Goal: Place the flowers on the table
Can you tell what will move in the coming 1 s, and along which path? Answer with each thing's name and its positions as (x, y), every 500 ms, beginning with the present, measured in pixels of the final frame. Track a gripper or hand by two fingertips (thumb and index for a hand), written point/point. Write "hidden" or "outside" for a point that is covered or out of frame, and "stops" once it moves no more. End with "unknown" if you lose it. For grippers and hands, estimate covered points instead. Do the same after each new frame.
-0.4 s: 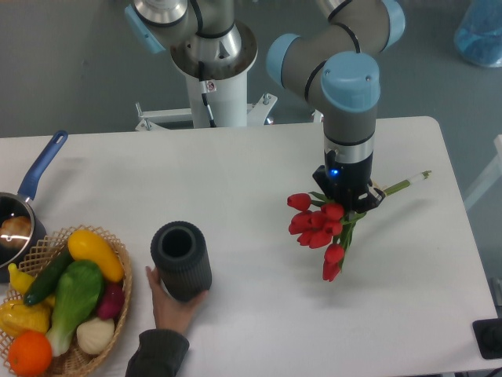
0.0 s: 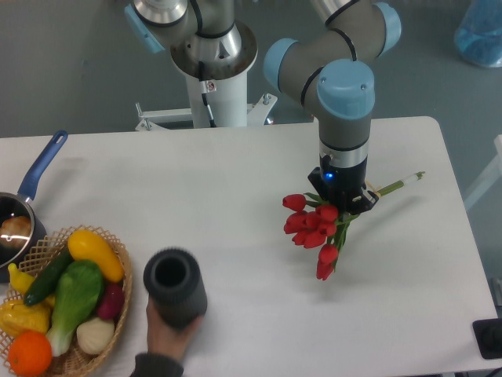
bunch of red tulips: (327, 223) (317, 229) (307, 248)
dark ribbed cylindrical vase: (175, 287) (166, 317) (166, 317)
black robot gripper: (336, 209)/(349, 215) (329, 213)/(343, 220) (315, 207)/(353, 228)
human hand: (202, 317)/(150, 298) (189, 366)/(135, 341) outside

